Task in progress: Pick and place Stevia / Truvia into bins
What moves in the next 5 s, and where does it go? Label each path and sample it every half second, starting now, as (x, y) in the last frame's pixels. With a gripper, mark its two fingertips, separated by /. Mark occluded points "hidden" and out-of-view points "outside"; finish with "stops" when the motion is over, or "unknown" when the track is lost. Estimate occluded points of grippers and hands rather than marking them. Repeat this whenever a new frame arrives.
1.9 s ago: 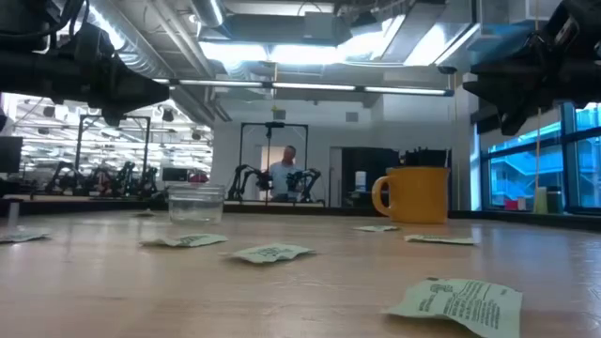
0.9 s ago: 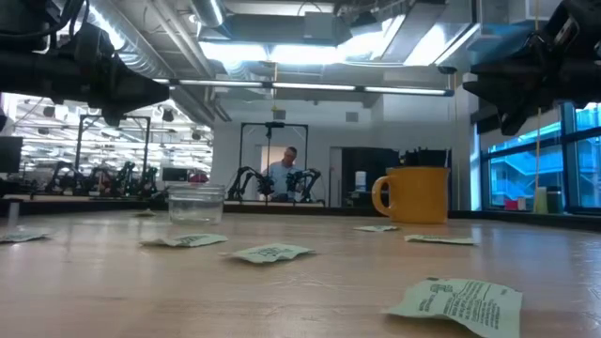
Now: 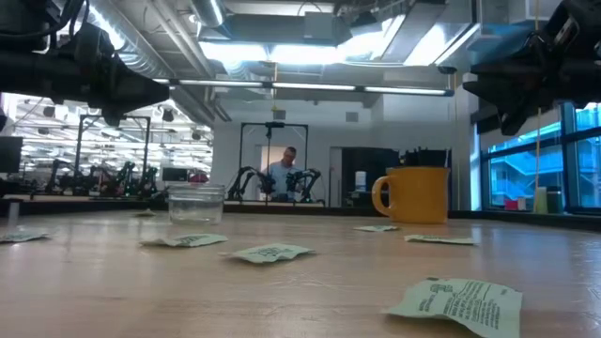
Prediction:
robot's left gripper: (169, 96)/(169, 92) (169, 96)/(169, 92) (169, 96)/(169, 92) (169, 96)/(169, 92) (169, 97)/(169, 92) (169, 96)/(169, 91) (174, 112)/(176, 109) (167, 154)/(170, 157) (169, 173)/(172, 176) (154, 185)/(155, 191) (147, 202)/(149, 209)
robot's right gripper: (470, 70)/(463, 85) (470, 70)/(463, 85) (470, 70)/(463, 85) (470, 70)/(463, 85) (464, 79)/(459, 90) (461, 75)/(459, 84) (459, 80)/(459, 89) (458, 86)/(459, 94) (457, 96)/(459, 104) stops

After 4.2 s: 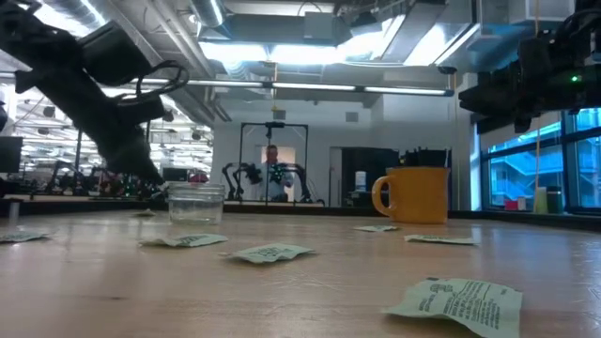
green sweetener packet: (145, 214) (145, 214) (145, 214) (147, 211) (154, 203) (160, 195) (192, 154) (208, 88) (192, 144) (187, 179) (187, 192)
robot's left gripper: (159, 178)/(161, 183) (153, 191)/(154, 198) (147, 206)/(150, 214) (147, 212)/(149, 218) (147, 218)/(147, 218) (159, 203)/(159, 203) (194, 132)/(194, 132) (209, 70)/(209, 70) (201, 125)/(201, 125) (199, 160)/(199, 160) (199, 175)/(199, 175)

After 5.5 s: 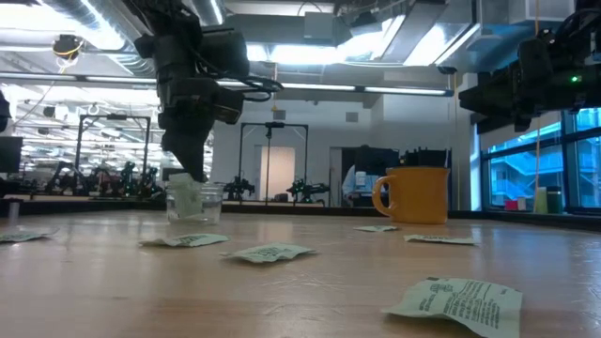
robot's left gripper: (199, 175)/(199, 175) (204, 171)/(205, 168) (230, 101)/(229, 93) (140, 74)/(131, 65) (79, 157)/(63, 151) (74, 171)/(52, 164) (85, 199)/(35, 188) (69, 233)/(21, 228) (51, 237)/(5, 236) (41, 241)/(7, 241) (36, 244)/(14, 245)

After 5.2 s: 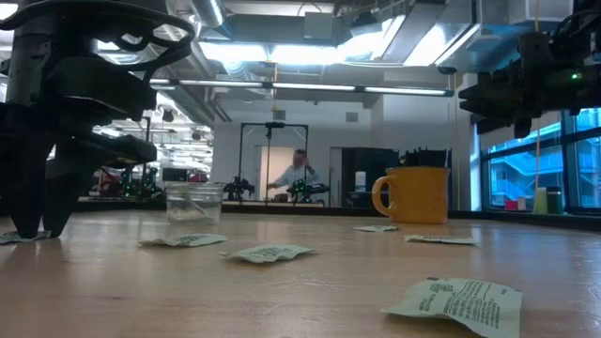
green sweetener packet: (21, 237) (18, 235) (85, 207) (169, 172) (200, 172) (194, 196) stops
robot's left gripper: (38, 244)/(18, 244) (43, 232)/(42, 232) (145, 130)/(145, 130) (207, 125)/(207, 125) (205, 164)/(205, 164) (200, 178)/(200, 178) (201, 176)/(199, 179) (204, 168)/(201, 174) (210, 123)/(208, 127) (219, 62)/(211, 61) (207, 135)/(192, 139)

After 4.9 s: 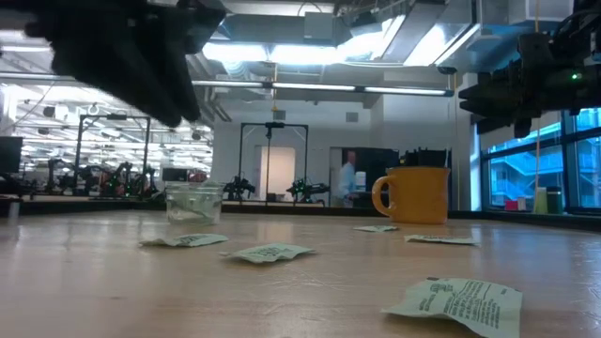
green sweetener packet: (185, 240) (185, 240) (185, 240) (185, 240) (185, 240) (185, 240) (185, 240) (188, 239) (192, 225) (187, 167) (188, 160)
robot's left gripper: (204, 114)/(190, 117) (194, 160)/(170, 166) (203, 159)/(176, 175) (183, 185)/(150, 208) (181, 208)/(156, 232) (177, 219)/(156, 241) (174, 236)/(158, 254) (166, 246)/(161, 252) (179, 234)/(179, 234) (180, 138)/(180, 138) (205, 57)/(205, 57)

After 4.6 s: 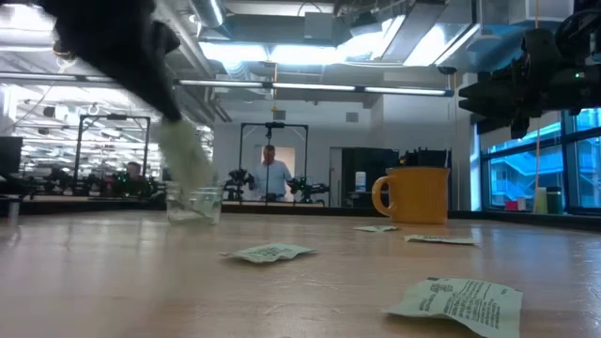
green sweetener packet: (186, 156) (189, 161) (192, 165) (194, 170) (191, 178) (188, 185) (194, 189) (201, 192) stops
robot's left gripper: (186, 109)/(186, 109) (191, 71)/(191, 71) (197, 112)/(197, 112) (200, 152)/(200, 152) (202, 169)/(202, 169) (192, 164)/(192, 164) (202, 162)/(202, 162) (210, 169)/(209, 169) (214, 153)/(210, 155) (271, 41)/(261, 37) (296, 72)/(277, 78)

